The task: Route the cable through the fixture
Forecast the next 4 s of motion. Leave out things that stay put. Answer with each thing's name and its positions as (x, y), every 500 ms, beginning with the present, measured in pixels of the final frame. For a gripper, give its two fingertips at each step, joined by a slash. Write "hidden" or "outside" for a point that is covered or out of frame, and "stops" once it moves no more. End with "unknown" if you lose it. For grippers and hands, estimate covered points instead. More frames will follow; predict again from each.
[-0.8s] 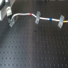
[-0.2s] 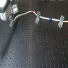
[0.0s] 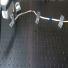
white cable with colored bands: (38, 16) (38, 16) (38, 16) (38, 16) (38, 17) (38, 17) (38, 17) (38, 17) (38, 17)
robot gripper: (13, 21)/(15, 20) (13, 21)/(14, 20) (12, 18)/(13, 16) (11, 15)/(12, 14) (10, 14)/(12, 13) (10, 14)/(12, 13) (11, 14)/(12, 14) (12, 14)/(13, 14) (12, 14)/(13, 13)

